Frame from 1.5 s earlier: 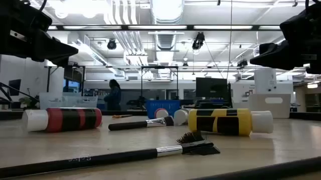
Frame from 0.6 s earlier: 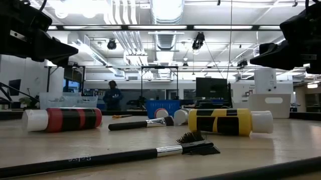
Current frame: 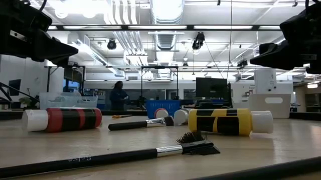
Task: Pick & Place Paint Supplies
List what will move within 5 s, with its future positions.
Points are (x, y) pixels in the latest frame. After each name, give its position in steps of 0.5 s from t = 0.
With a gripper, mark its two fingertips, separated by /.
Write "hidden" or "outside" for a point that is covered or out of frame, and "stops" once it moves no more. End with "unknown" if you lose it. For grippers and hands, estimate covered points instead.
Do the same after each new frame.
robot's left gripper: (77, 52)/(76, 52) (77, 52)/(76, 52) (77, 52)/(76, 52) (77, 52)/(76, 52) (77, 52)/(76, 52) (77, 52)/(76, 52) (77, 52)/(76, 52) (77, 52)/(76, 52) (79, 50)/(78, 49) (79, 17)/(78, 16) outside
robot's right gripper: (251, 63)/(251, 63) (251, 63)/(251, 63) (258, 12)/(258, 12) (253, 22)/(253, 22) (252, 16)/(252, 16) (253, 10)/(253, 10) outside outside outside outside outside

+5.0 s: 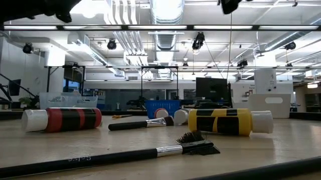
robot's right gripper: outside (203, 31)/(195, 37) (200, 79)/(186, 78) (196, 101)/(182, 97) (198, 117)/(184, 113) (197, 115)/(184, 111) (196, 114)/(183, 111) (196, 116)/(184, 112) (198, 118)/(186, 114) (198, 119)/(186, 115) (196, 118)/(189, 116)

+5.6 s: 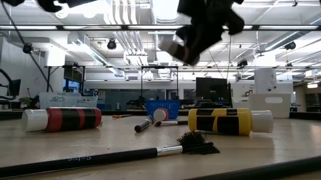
gray paint bottle with black tape: (179, 51) (182, 18) (184, 17) (184, 17) (184, 17) (182, 16) (182, 16) (179, 17) (169, 28) (158, 39) (154, 55)
robot's left gripper: outside outside/(163, 6) outside outside outside outside outside outside outside (159, 8)/(158, 11) (150, 47)/(151, 47)
robot's right gripper: (190, 56)/(183, 57) (191, 25)/(183, 29) (192, 24)/(184, 28) (196, 25)/(186, 29) (193, 25)/(183, 29) (191, 23)/(181, 27) (191, 24)/(181, 28) (187, 21)/(179, 26) (188, 19)/(179, 24) (204, 11)/(185, 25) (236, 19)/(212, 38)

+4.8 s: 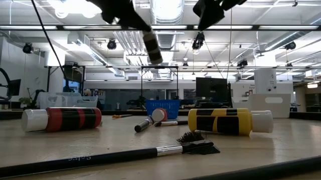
gray paint bottle with black tape: (152, 46) (158, 68) (161, 86) (158, 97) (156, 102) stops
robot's left gripper: (149, 31)/(150, 32) (153, 53)/(155, 53) (161, 74)/(163, 74) (158, 87)/(160, 87) (156, 92)/(158, 92) (156, 92)/(158, 92) (160, 83)/(163, 83) (153, 56)/(152, 54) (146, 55)/(133, 55) (154, 19)/(142, 20) (157, 11)/(145, 10)
robot's right gripper: (225, 9)/(203, 29) (250, 32)/(224, 49) (273, 42)/(245, 59) (272, 32)/(247, 48) (271, 31)/(246, 47) (270, 28)/(244, 45) (270, 28)/(244, 45) (269, 27)/(243, 44) (282, 47)/(248, 67) (281, 105)/(254, 108) (278, 123)/(253, 119)

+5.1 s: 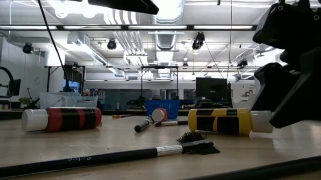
yellow paint bottle with black tape: (230, 122) (230, 121) (228, 115) (221, 89) (214, 62) (208, 48) (205, 42) (199, 47) (187, 52) (176, 63) (169, 81)
robot's left gripper: (157, 11)/(145, 9) (157, 10)/(145, 9) (157, 10)/(145, 9) (167, 15)/(156, 12) (182, 9)/(182, 9) (186, 36)/(186, 36) (192, 34)/(192, 34) (163, 16)/(163, 16) outside outside outside
robot's right gripper: (274, 124)/(251, 119) (266, 124)/(252, 119) (264, 127)/(257, 125) (259, 102)/(252, 102) (253, 69)/(245, 72) (239, 43)/(231, 47) (228, 16)/(222, 22) (226, 29)/(221, 33) (200, 38)/(200, 41) (180, 52)/(181, 55) (169, 67)/(171, 69)

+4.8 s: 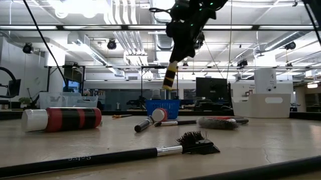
yellow paint bottle with black tape: (170, 75) (168, 89) (169, 99) (170, 102) stops
robot's left gripper: outside outside outside outside outside outside (91, 1)/(90, 1) (89, 4)/(88, 4) (92, 5)/(91, 5) stops
robot's right gripper: (171, 62)/(172, 64) (167, 74)/(168, 75) (168, 88)/(169, 90) (168, 90)/(169, 92) (166, 90)/(167, 92) (166, 89)/(168, 92) (171, 75)/(174, 79) (196, 68)/(189, 75) (186, 63)/(171, 58) (177, 81)/(164, 73) (168, 93)/(155, 85)

